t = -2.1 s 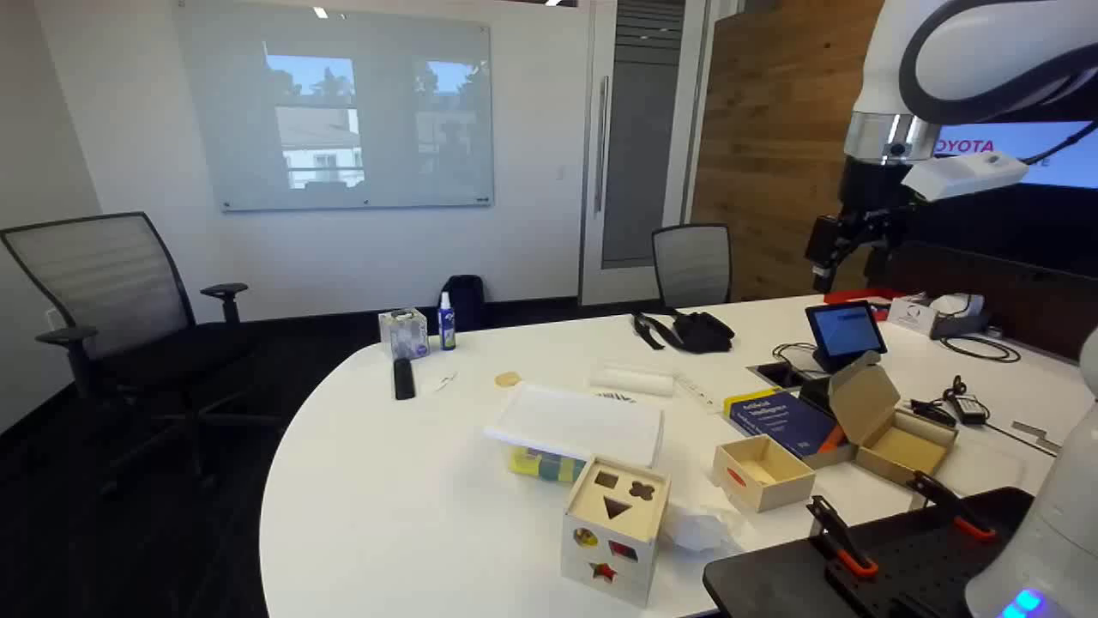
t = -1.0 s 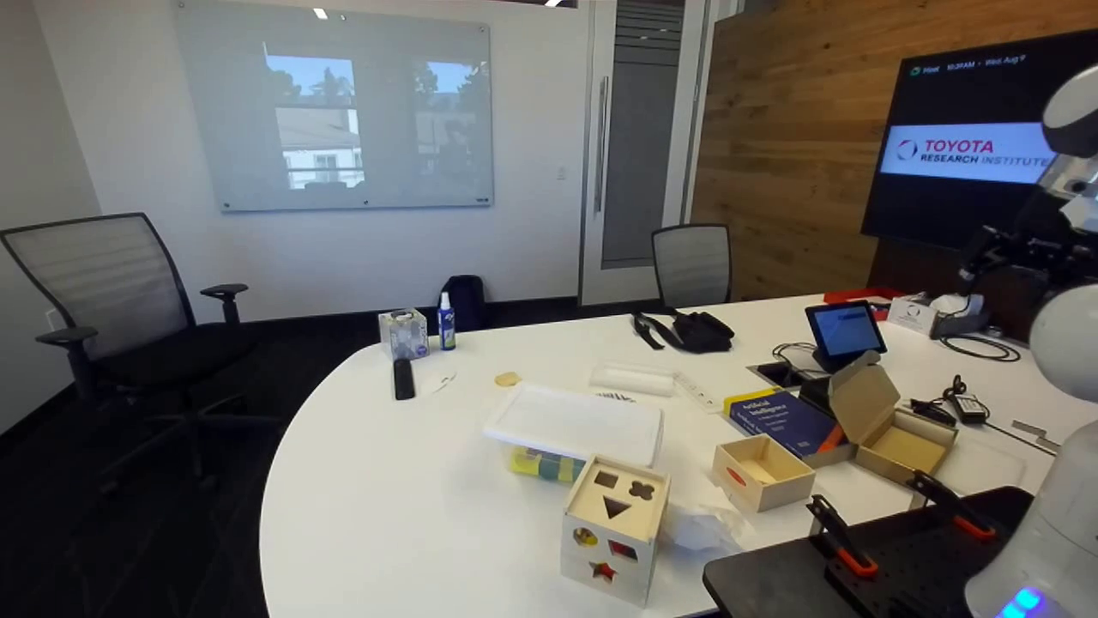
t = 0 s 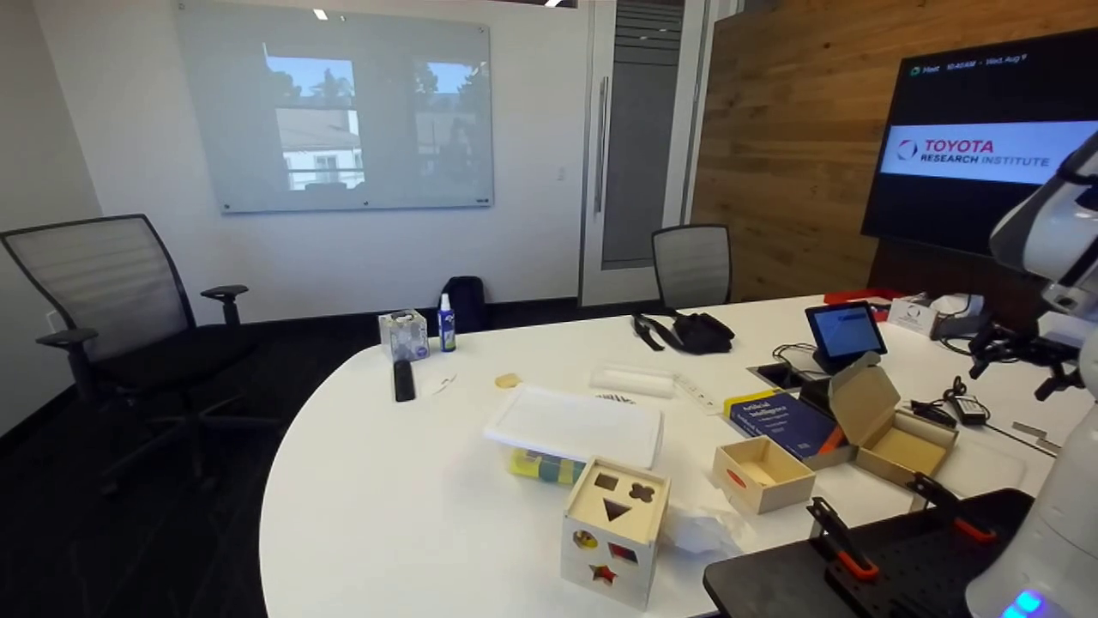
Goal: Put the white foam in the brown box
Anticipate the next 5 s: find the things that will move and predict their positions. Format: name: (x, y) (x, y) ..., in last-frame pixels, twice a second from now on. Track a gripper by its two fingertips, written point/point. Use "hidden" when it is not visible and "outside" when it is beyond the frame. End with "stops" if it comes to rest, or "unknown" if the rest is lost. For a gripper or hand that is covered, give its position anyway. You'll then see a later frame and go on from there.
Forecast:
gripper: (1036, 395)/(976, 376) (1040, 395)/(979, 376) (1078, 399)/(1013, 374) (1094, 403)/(1027, 376) (1087, 409)/(1019, 383) (1083, 449)/(1017, 424) (1077, 498)/(1015, 472) (1076, 496)/(1015, 471) (1068, 511)/(1008, 483) (1072, 510)/(1014, 480) (1032, 497)/(980, 467)

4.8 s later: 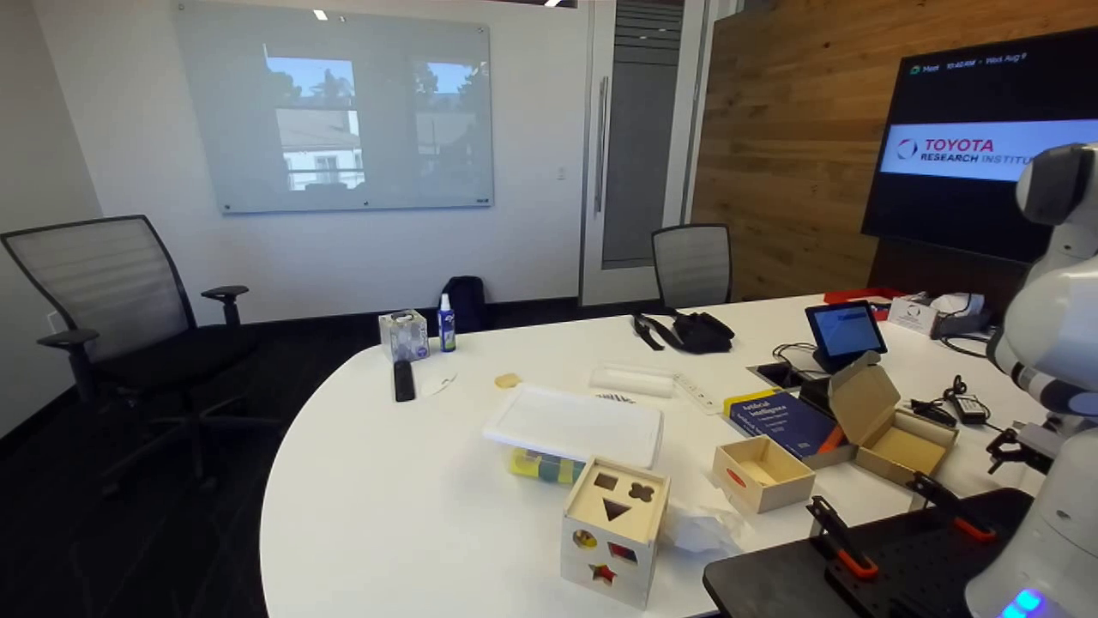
white foam sheet: (981, 470) (981, 470) (981, 470) (981, 470) (981, 470) (980, 470) (972, 470) (974, 469) (1010, 469) (977, 453) (955, 444)
gripper: (1051, 504)/(996, 473) (1018, 493)/(968, 463) (1027, 497)/(976, 467) (1031, 502)/(980, 471) (1027, 500)/(976, 470) (1014, 497)/(972, 471) (1000, 487)/(982, 475) (990, 475)/(990, 474) (1019, 454)/(1019, 454) (994, 433)/(994, 433) (971, 419)/(971, 419)

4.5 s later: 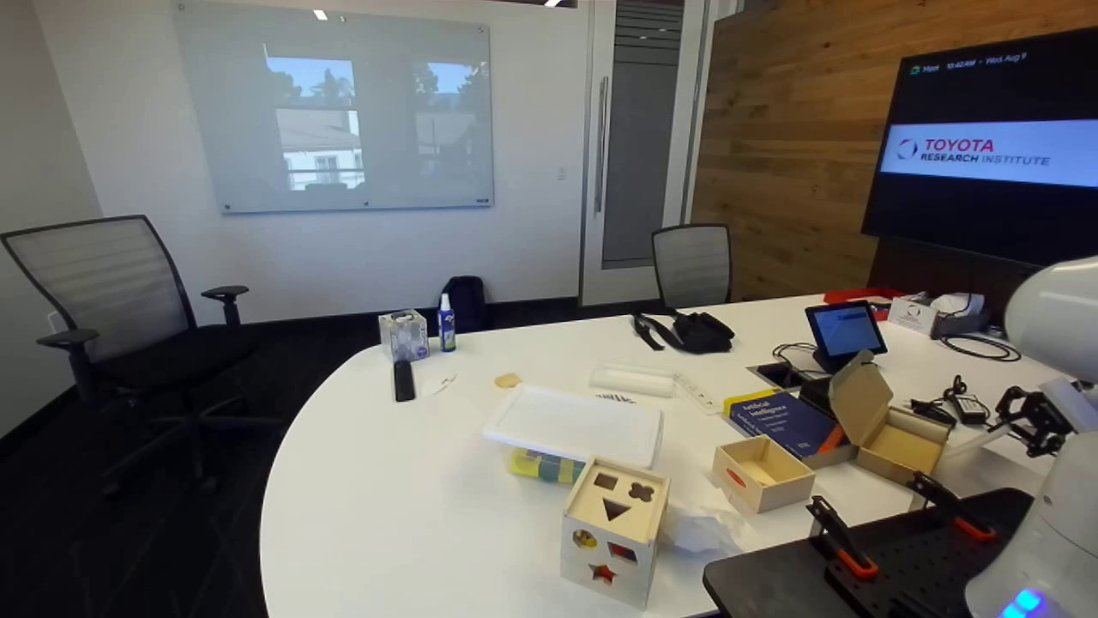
white foam sheet: (974, 452) (954, 444) (933, 436) (918, 432) (906, 431) (895, 429) (897, 430) (904, 434) (912, 440) (917, 443) (920, 444)
gripper: (991, 432)/(991, 432) (970, 419)/(970, 419) (947, 429)/(947, 429) (926, 419)/(926, 419) (912, 420)/(912, 420) (909, 420)/(909, 420) (911, 426)/(911, 426) (919, 446)/(908, 431) (937, 460)/(906, 428) (941, 465)/(904, 434) (947, 466)/(905, 437)

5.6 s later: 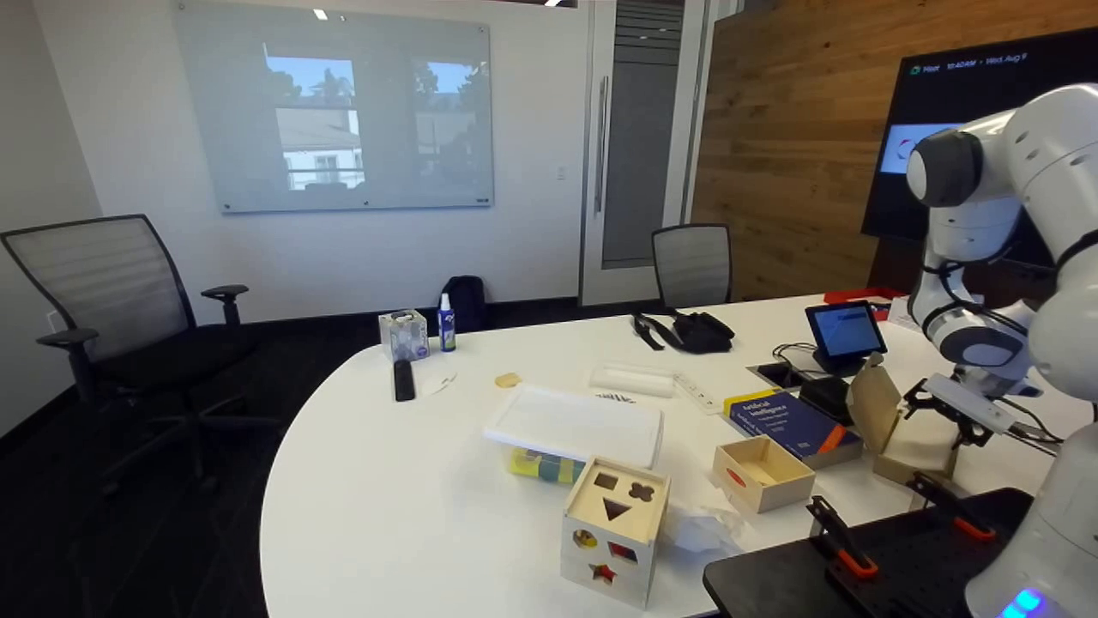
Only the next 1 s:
gripper: (955, 446)/(911, 419) (974, 435)/(929, 409) (983, 433)/(936, 407)

